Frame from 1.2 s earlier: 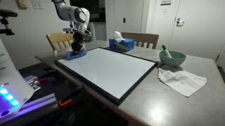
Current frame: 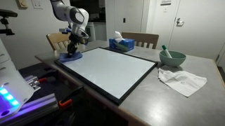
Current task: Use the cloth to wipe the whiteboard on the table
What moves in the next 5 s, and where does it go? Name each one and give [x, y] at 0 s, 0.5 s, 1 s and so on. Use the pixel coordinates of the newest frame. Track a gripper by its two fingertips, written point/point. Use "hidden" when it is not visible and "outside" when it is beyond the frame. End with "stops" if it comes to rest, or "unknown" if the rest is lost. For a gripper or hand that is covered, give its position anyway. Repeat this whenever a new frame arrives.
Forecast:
blue cloth: [70, 57] [71, 57] [72, 59] [73, 60] [76, 61] [79, 62] [82, 65] [87, 68] [96, 70] [105, 73] [113, 76]
gripper: [69, 58]/[69, 57] [70, 59]/[70, 58] [71, 60]/[70, 60] [72, 61]/[72, 61] [74, 62]/[73, 62] [77, 63]/[77, 63] [81, 66]/[81, 66] [84, 69]/[83, 69] [89, 70]/[88, 70] [103, 72]/[102, 72] [110, 76]/[109, 76]

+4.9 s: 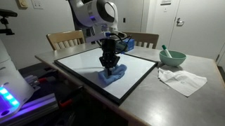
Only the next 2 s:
blue cloth: [112, 75] [117, 80] [126, 85] stops
gripper: [109, 75]/[108, 75] [114, 81]/[113, 81] [122, 85]/[121, 85] [127, 86]/[120, 84] [123, 84]/[110, 80]

